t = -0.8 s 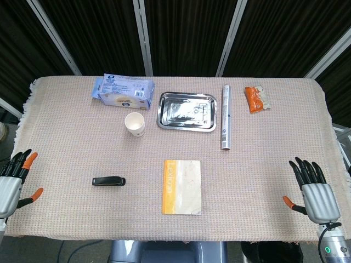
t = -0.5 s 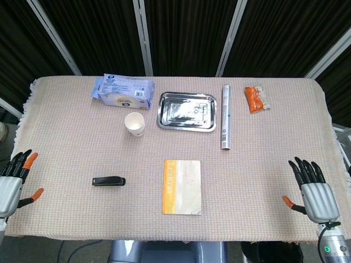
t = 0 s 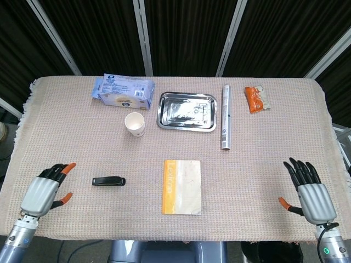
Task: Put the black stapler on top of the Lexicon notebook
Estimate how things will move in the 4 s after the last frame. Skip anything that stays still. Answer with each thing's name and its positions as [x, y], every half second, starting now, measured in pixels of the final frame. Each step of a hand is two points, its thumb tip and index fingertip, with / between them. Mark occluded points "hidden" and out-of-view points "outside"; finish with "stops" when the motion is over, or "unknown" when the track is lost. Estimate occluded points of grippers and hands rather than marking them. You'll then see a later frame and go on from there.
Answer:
black stapler: [109, 181] [109, 181] [109, 181] [116, 179] [158, 181] [182, 185] [186, 187] stops
left robot hand: [71, 193]/[75, 164] [95, 193]/[101, 170] [108, 189]/[112, 174] [116, 186]/[118, 172] [157, 187]/[161, 172] [181, 190]/[186, 177] [183, 193]/[194, 173] [153, 189]/[165, 161] [110, 181]/[117, 147]
right robot hand: [279, 198]/[284, 162] [280, 200]/[286, 163] [284, 200]/[291, 163] [286, 199]/[293, 162] [285, 199]/[292, 162] [289, 199]/[297, 162] stops

